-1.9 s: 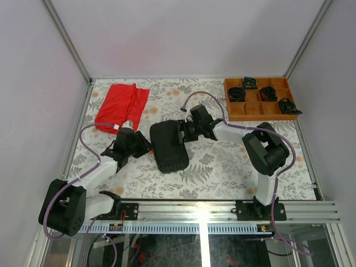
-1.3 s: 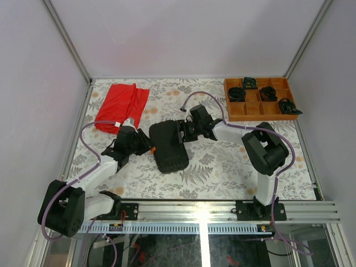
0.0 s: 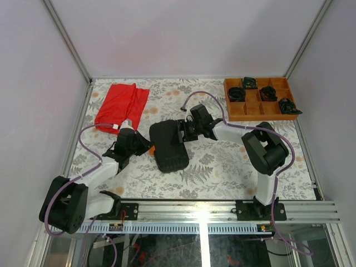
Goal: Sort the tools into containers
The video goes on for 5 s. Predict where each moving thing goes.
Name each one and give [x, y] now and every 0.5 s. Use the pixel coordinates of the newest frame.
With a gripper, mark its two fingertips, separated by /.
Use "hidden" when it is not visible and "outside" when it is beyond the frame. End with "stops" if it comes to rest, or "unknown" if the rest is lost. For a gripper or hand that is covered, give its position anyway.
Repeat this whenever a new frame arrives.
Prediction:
robot's left gripper: [152, 145]/[153, 144] [148, 146]/[153, 143] [149, 144]/[152, 142] [148, 149]/[148, 148] [148, 153]/[148, 153] [151, 153]/[151, 153] [149, 152]/[150, 152] [136, 143]/[143, 139] [121, 134]/[138, 127] [101, 140]/[119, 132] [96, 143]/[115, 133]
robot's right gripper: [172, 143]/[181, 142] [172, 143]/[181, 141] [171, 143]/[180, 141] [171, 143]/[180, 141] [171, 143]/[180, 142] [171, 143]/[180, 142] [172, 143]/[181, 141] [188, 135]/[201, 129] [224, 124]/[245, 121] [243, 141]/[262, 144] [251, 144]/[269, 150]

